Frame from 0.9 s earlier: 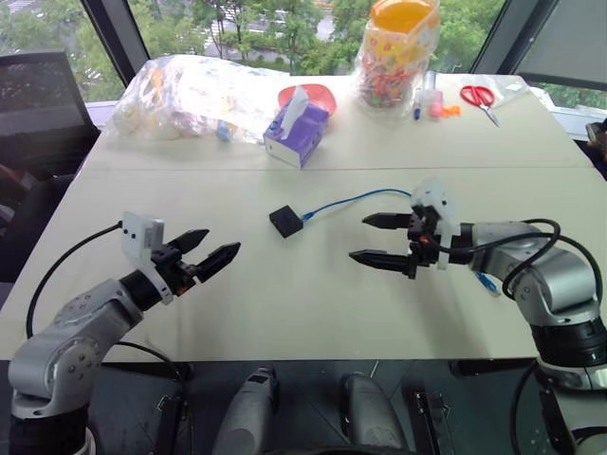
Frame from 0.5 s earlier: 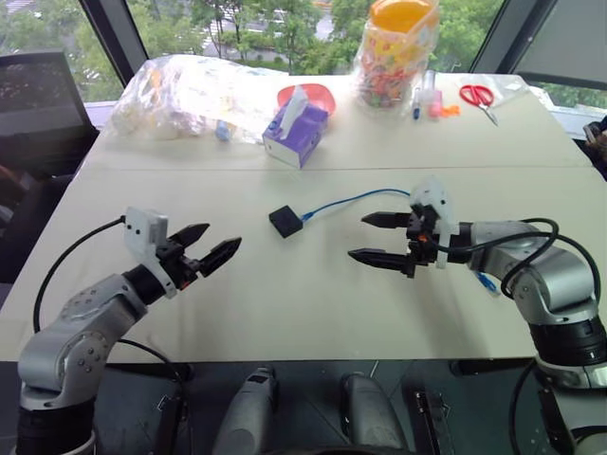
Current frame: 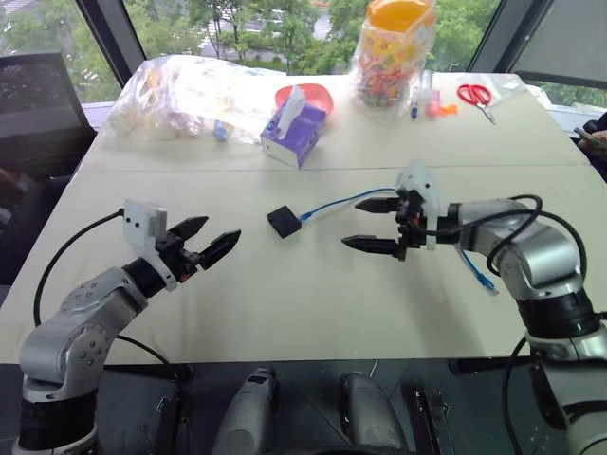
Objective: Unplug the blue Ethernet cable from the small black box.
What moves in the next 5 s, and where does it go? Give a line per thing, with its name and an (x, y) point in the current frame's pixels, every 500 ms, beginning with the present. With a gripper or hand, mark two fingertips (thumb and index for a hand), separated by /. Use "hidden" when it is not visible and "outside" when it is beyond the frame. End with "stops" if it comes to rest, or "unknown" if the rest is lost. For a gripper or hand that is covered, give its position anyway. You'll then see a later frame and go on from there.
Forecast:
small black box: (284, 221) (283, 221) (275, 221) (267, 222) (271, 193) (269, 189) (265, 192) (259, 201) (253, 209) stops
blue Ethernet cable: (411, 207) (409, 207) hidden hidden hidden (377, 196) (380, 199) (382, 206) (383, 214) (385, 219) (386, 223)
left gripper: (209, 216)/(241, 230) (207, 220)/(240, 235) (200, 228)/(236, 242) (194, 234)/(233, 246) (206, 209)/(243, 221) (240, 182)/(270, 194) (256, 184)/(270, 195) (259, 193)/(265, 203) (255, 201)/(259, 211) (254, 201)/(258, 215) (253, 200)/(257, 215)
right gripper: (354, 206)/(340, 240) (297, 201)/(301, 240) (288, 208)/(291, 231) (281, 215)/(283, 223) (286, 194)/(287, 200) (289, 183)/(288, 191) (287, 188)/(287, 196) (289, 174)/(288, 202) (289, 174)/(288, 223) (280, 195)/(281, 225) (277, 207)/(277, 227)
human hand: (590, 136)/(580, 144) outside outside (567, 114)/(568, 134) (573, 123)/(575, 139) (577, 133)/(578, 147) (580, 141)/(584, 155) (582, 144)/(587, 159) (582, 143)/(586, 158) stops

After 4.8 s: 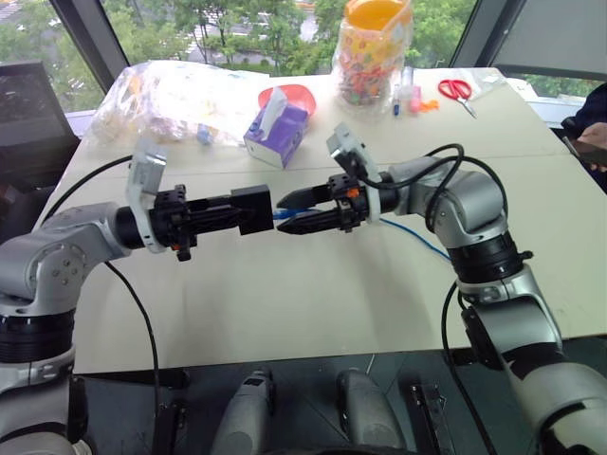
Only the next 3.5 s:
small black box: (252, 209) (254, 212) (255, 215) (256, 221) (254, 224) (269, 216) (281, 205) (282, 202)
blue Ethernet cable: (385, 222) (387, 224) (388, 227) (390, 228) (405, 216) (416, 202) stops
left gripper: (252, 199)/(257, 214) (253, 202)/(257, 217) (254, 205)/(258, 220) (255, 211)/(259, 227) (253, 213)/(257, 229) (269, 208)/(274, 220) (281, 199)/(288, 209) (262, 200)/(282, 216)
right gripper: (276, 205)/(276, 227) (278, 211)/(277, 227) (281, 218)/(279, 227) (285, 224)/(283, 233) (307, 215)/(306, 222) (336, 192)/(328, 201) (366, 182)/(344, 196) (377, 189)/(349, 208)

